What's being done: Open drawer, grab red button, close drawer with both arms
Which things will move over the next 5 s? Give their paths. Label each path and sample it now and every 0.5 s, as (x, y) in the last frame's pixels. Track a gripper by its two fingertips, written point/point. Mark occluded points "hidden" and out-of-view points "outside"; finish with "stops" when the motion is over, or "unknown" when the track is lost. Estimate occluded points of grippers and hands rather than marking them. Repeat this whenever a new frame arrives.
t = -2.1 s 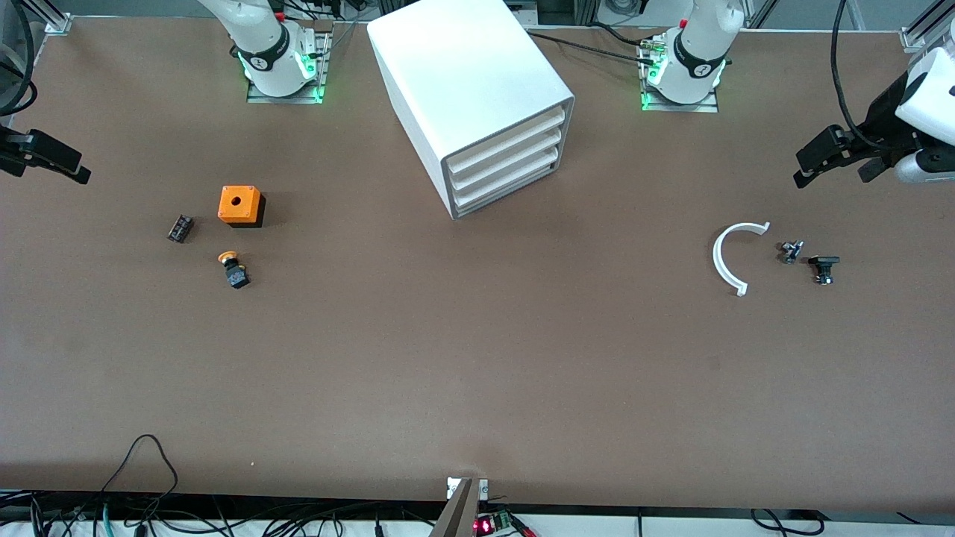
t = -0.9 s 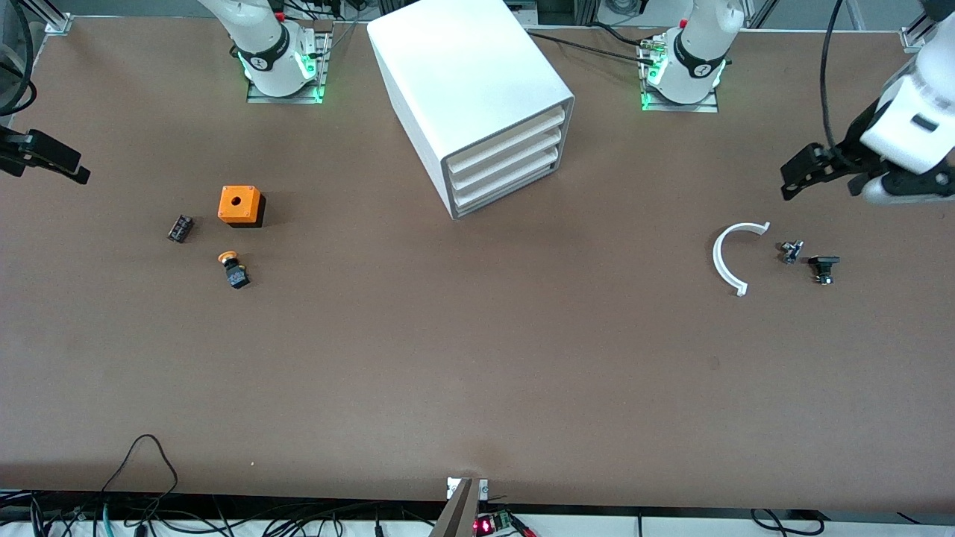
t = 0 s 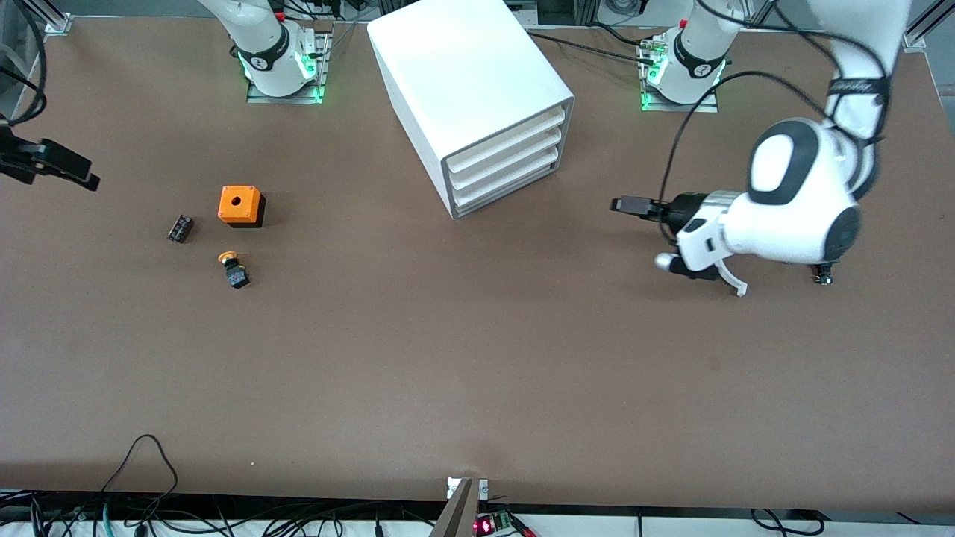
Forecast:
white drawer: (506, 148) (506, 148) (511, 159) (517, 170) (522, 182) (529, 194) stops
red push button: hidden hidden hidden hidden (502, 168) (515, 188) (519, 195) hidden hidden hidden hidden
robot's left gripper: (614, 205)/(647, 214) (543, 168)/(566, 183) (524, 147)/(545, 161) (519, 148)/(528, 154) (559, 211)/(567, 215) (580, 244)/(597, 252) (697, 273)/(730, 288) (830, 205)/(892, 218) (839, 197)/(903, 195) stops
robot's right gripper: (35, 178)/(94, 185) (84, 199)/(141, 201) (124, 211)/(178, 210) (129, 212)/(182, 211) (130, 213)/(184, 209) (216, 240)/(267, 225) (319, 252)/(363, 222) (462, 238)/(488, 196) (506, 230)/(522, 186) (511, 230)/(522, 188) (518, 223)/(526, 182)

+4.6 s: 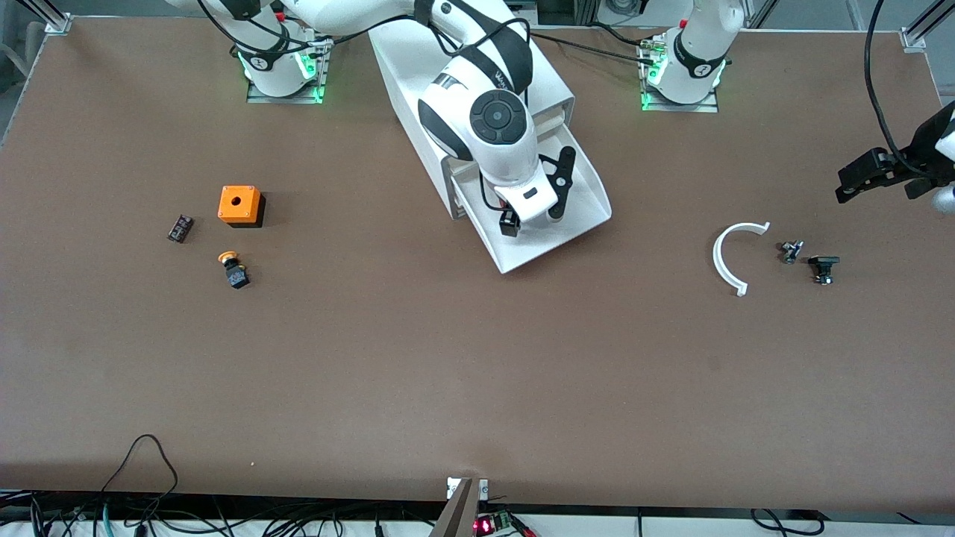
white drawer: (531, 198) (531, 198) (531, 198) (531, 198) (531, 198) (531, 198) (531, 198) (531, 198) (530, 196) (522, 180) (513, 164)
robot's left gripper: (841, 197)/(905, 194) (847, 197)/(911, 193) (846, 193)/(912, 189) (836, 193)/(902, 189) (827, 194)/(893, 191) (816, 206)/(880, 205) (695, 252)/(748, 245) (596, 280)/(634, 268) (555, 262)/(587, 242) (527, 233)/(561, 217) (499, 197)/(535, 186)
robot's right gripper: (514, 228)/(524, 186) (518, 220)/(525, 179) (517, 219)/(522, 180) (520, 212)/(520, 187) (522, 207)/(522, 191) (525, 211)/(527, 193) (442, 264)/(453, 245) (336, 287)/(357, 276) (293, 278)/(313, 278) (279, 268)/(297, 268) (287, 267)/(303, 268)

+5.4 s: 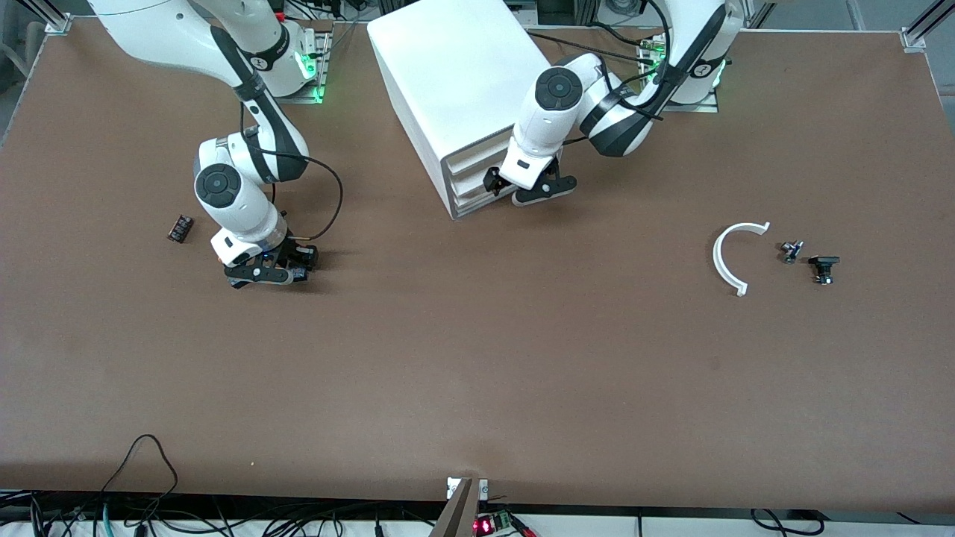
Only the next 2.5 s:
robot's left gripper: (496, 193)/(532, 183) (571, 257)/(610, 245) (683, 251)/(732, 239) (785, 220)/(846, 215) (789, 213)/(848, 210) (793, 214)/(853, 210)
robot's right gripper: (283, 266)/(306, 268) (244, 266)/(285, 277) (188, 258)/(237, 275) (67, 240)/(124, 254) (2, 209)/(60, 219) (4, 182)/(65, 190)

